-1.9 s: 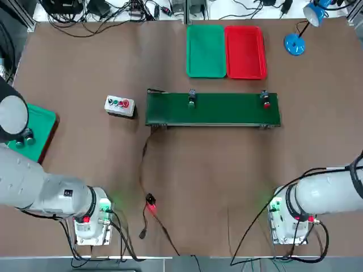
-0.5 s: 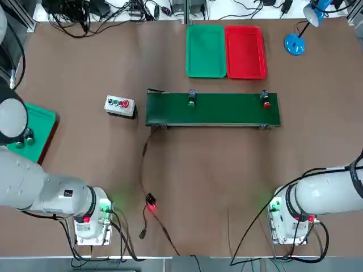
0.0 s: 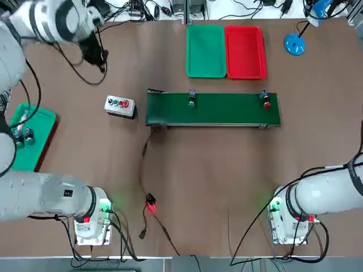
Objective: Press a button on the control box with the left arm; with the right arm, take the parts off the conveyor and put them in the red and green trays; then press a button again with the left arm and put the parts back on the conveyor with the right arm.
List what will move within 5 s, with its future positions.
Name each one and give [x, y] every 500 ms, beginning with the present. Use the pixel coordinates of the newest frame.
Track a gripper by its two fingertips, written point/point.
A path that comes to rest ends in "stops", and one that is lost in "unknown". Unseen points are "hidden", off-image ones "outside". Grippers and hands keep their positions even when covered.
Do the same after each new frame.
left gripper: [102, 71]/[105, 70] [112, 92]/[114, 91] [117, 98]/[120, 97] [118, 101]/[121, 100] [119, 103]/[121, 103] [118, 96]/[120, 95] [116, 88]/[119, 87] [116, 84]/[119, 83] outside outside outside
right gripper: outside [286, 28]/[306, 28] [269, 40]/[287, 40] [269, 42]/[287, 41] [269, 44]/[286, 43] [268, 47]/[285, 46] [267, 51]/[284, 49] [265, 58]/[282, 56] [263, 71]/[279, 69] [261, 84]/[276, 81] [259, 95]/[273, 92]

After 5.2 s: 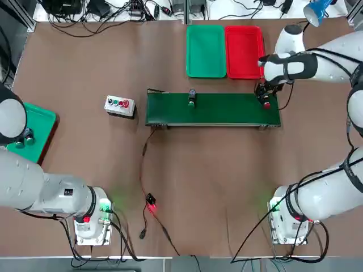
red-capped push button part: [265, 99] [265, 99] [266, 100] [262, 72] [260, 57] [258, 59] [256, 61] [254, 62] stops
right gripper: [259, 99]/[272, 96] [261, 99]/[269, 97] [262, 99]/[269, 97] [259, 72]/[266, 70] [256, 56]/[263, 55] [255, 59]/[262, 57] [253, 61]/[260, 59] [251, 61]/[258, 60] [247, 59]/[260, 56] [245, 50]/[260, 48] [231, 41]/[250, 44]

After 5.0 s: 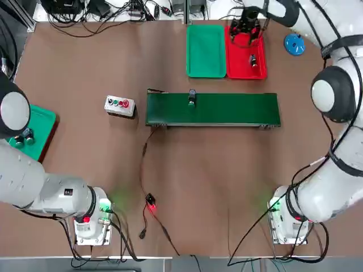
right gripper: [231, 41]/[250, 44] [200, 54]/[218, 60] [188, 75]/[204, 79] [185, 91]/[200, 93] [185, 96]/[199, 97] [188, 97]/[196, 98] [188, 96]/[196, 97] [192, 88]/[199, 90] [204, 65]/[212, 66] [208, 60]/[215, 61] [211, 56]/[218, 57]

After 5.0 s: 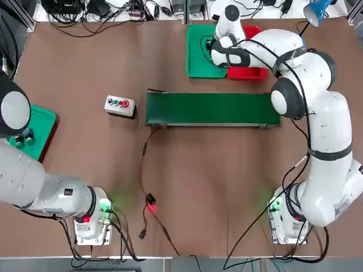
left gripper: outside outside outside outside outside outside outside outside outside [81, 31]/[84, 29] [91, 62]/[93, 61]
right gripper: [211, 56]/[218, 57] [212, 59]/[219, 60] [210, 59]/[221, 60] [212, 50]/[225, 51] [220, 38]/[236, 39] [238, 19]/[255, 20] outside outside outside outside outside

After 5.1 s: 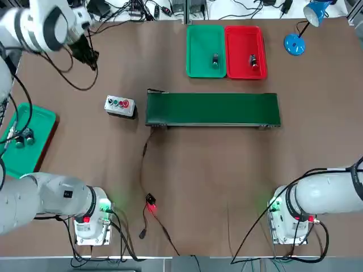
left gripper: [93, 70]/[96, 69] [102, 83]/[104, 82] [110, 96]/[112, 95] [114, 102]/[116, 101] [114, 103]/[116, 102] [110, 89]/[112, 88] [98, 56]/[101, 55] [88, 29]/[91, 28] outside outside outside
right gripper: outside outside outside outside outside outside outside outside [276, 15]/[294, 11] [261, 24]/[278, 24] [250, 43]/[266, 42]

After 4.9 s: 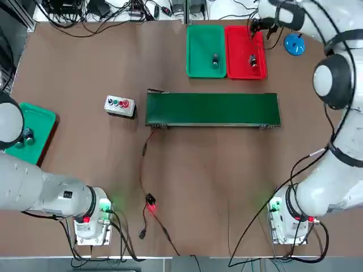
red-capped push button part: [254, 62] [254, 62] [254, 62] [253, 62] [253, 63] [258, 54] [263, 46] [264, 65] [263, 84] [262, 99] [261, 98]
right gripper: [252, 39]/[268, 39] [248, 52]/[263, 50] [246, 58]/[261, 56] [247, 61]/[259, 59] [250, 62]/[256, 60] [254, 53]/[261, 52] [259, 44]/[266, 43] [260, 64]/[267, 62] [259, 82]/[267, 81] [258, 97]/[266, 95] [258, 97]/[265, 95]

